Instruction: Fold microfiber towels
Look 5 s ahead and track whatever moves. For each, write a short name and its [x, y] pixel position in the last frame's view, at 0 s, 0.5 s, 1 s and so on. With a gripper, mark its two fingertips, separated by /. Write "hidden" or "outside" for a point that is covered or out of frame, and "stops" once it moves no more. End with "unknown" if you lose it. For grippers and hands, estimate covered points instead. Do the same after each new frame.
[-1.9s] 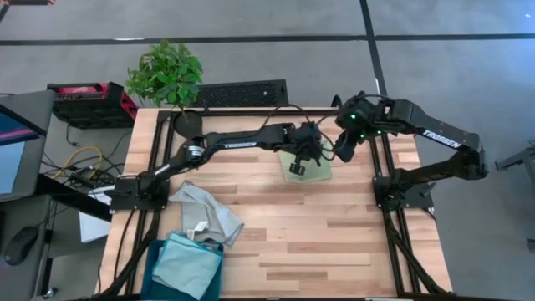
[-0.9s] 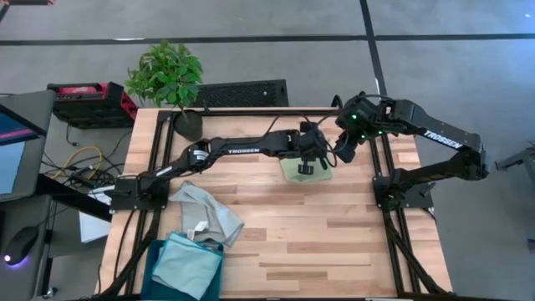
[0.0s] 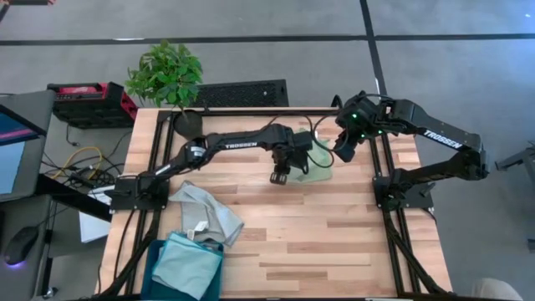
robot's left gripper: [287, 169]/[286, 173] [280, 168]/[279, 172] [273, 163]/[273, 167] stops
robot's right gripper: [335, 142]/[339, 137] [336, 143]/[339, 137] [329, 160]/[330, 153] [326, 166]/[327, 159] [321, 169]/[322, 162] [330, 160]/[330, 153] [334, 164]/[334, 157] [330, 166]/[330, 159] [331, 162]/[331, 155] [335, 154]/[336, 147] [336, 154]/[336, 147]

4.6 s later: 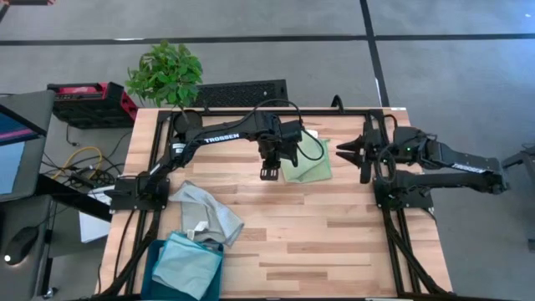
light green microfiber towel: [305, 157] [305, 157] [305, 157] [305, 157] [305, 157] [305, 157] [298, 166] [288, 177] [279, 188] [255, 208] [228, 230]
robot's left gripper: [276, 164]/[275, 168] [276, 164]/[275, 168] [280, 162]/[279, 166] [281, 161]/[279, 177] [292, 163]/[289, 181] [289, 163]/[288, 181] [287, 165]/[287, 178] [269, 180]/[269, 181] [258, 190]/[258, 192] [234, 205]/[233, 206] [208, 227]/[208, 229]
robot's right gripper: [336, 153]/[336, 147] [336, 154]/[336, 147] [336, 154]/[336, 147] [336, 154]/[336, 147] [336, 154]/[336, 147] [336, 154]/[336, 147] [336, 154]/[336, 147] [336, 154]/[336, 147] [336, 154]/[336, 147] [336, 167]/[335, 160] [336, 179]/[334, 171]

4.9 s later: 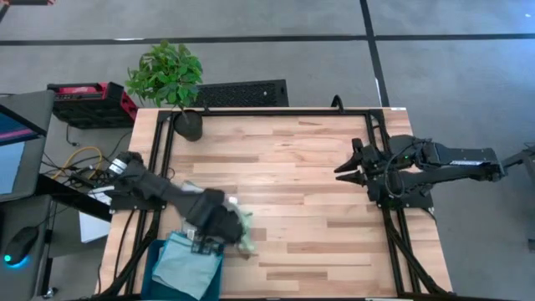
light green microfiber towel: [233, 226] [206, 247] [193, 260] [187, 267] [186, 267] [185, 267] [184, 267] stops
robot's left gripper: [213, 222]/[212, 224] [188, 248]/[188, 250] [171, 272]/[171, 274] [169, 284]/[168, 286] [171, 282]/[170, 287] [169, 280]/[168, 291] [169, 281]/[169, 293] [165, 282]/[164, 290] [164, 280]/[165, 291] [156, 291]/outside [158, 285]/[160, 299]
robot's right gripper: [336, 178]/[334, 171] [336, 179]/[334, 171] [336, 179]/[334, 171] [340, 188]/[337, 181] stops

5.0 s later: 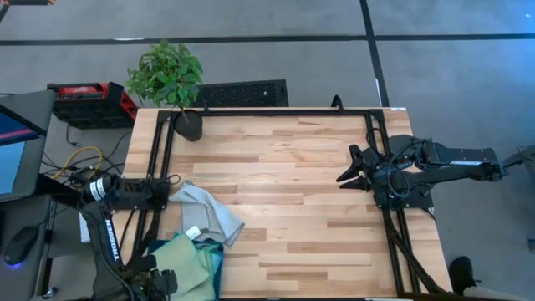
robot's left gripper: [158, 285]/[160, 299] [158, 285]/[160, 299] [159, 281]/[162, 295] [161, 279]/[164, 292] [160, 281]/[162, 294] [156, 278]/[160, 291] [154, 275]/[159, 288] [152, 268]/[161, 289] [161, 252]/[170, 273] [172, 242]/[179, 262] [180, 222]/[189, 240]

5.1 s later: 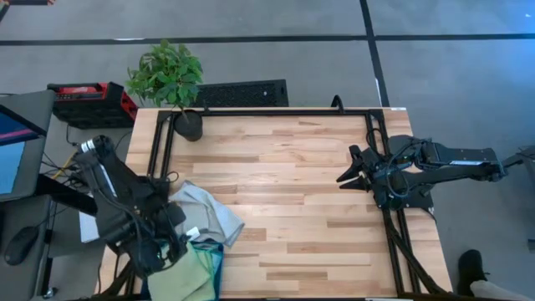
gray microfiber towel: [206, 215] [206, 215] [206, 215] [206, 215] [206, 215] [206, 215] [207, 214] [209, 213] [217, 208] [234, 197] [252, 186]
robot's left gripper: [180, 219]/[190, 237] [185, 210]/[197, 225] [186, 204]/[199, 218] [186, 203]/[199, 218] [186, 204]/[199, 219] [188, 209]/[200, 223] [189, 210]/[201, 224] [189, 210]/[201, 224] [191, 207]/[203, 222] [209, 202]/[219, 219] [227, 197]/[234, 215]
robot's right gripper: [340, 188]/[337, 181] [330, 181]/[328, 175] [299, 175]/[298, 170] [267, 196]/[264, 185] [244, 227]/[239, 217] [239, 230]/[234, 221] [241, 223]/[236, 214] [241, 215]/[240, 212] [251, 199]/[251, 199] [253, 179]/[253, 179] [260, 164]/[260, 164]

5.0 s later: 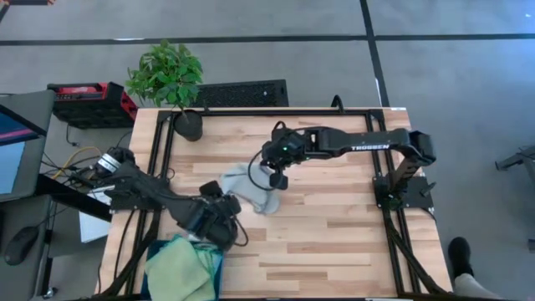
gray microfiber towel: [252, 186] [255, 184] [255, 184] [254, 183] [254, 182] [254, 182] [255, 182] [255, 182] [257, 182] [260, 181] [263, 179]
robot's left gripper: [227, 197]/[234, 215] [227, 191]/[231, 208] [225, 180]/[228, 196] [222, 173]/[226, 189] [222, 166]/[226, 182] [217, 168]/[221, 184] [219, 166]/[223, 181] [220, 163]/[226, 177] [223, 170]/[227, 180] [241, 190]/[242, 195] [251, 195]/[251, 196]
robot's right gripper: [260, 164]/[260, 164] [267, 164]/[267, 164] [264, 162]/[264, 162] [261, 161]/[261, 161] [261, 161]/[261, 161] [261, 161]/[261, 161] [261, 161]/[261, 161] [260, 160]/[260, 160] [260, 161]/[260, 160] [262, 155]/[262, 155] [267, 150]/[267, 150]

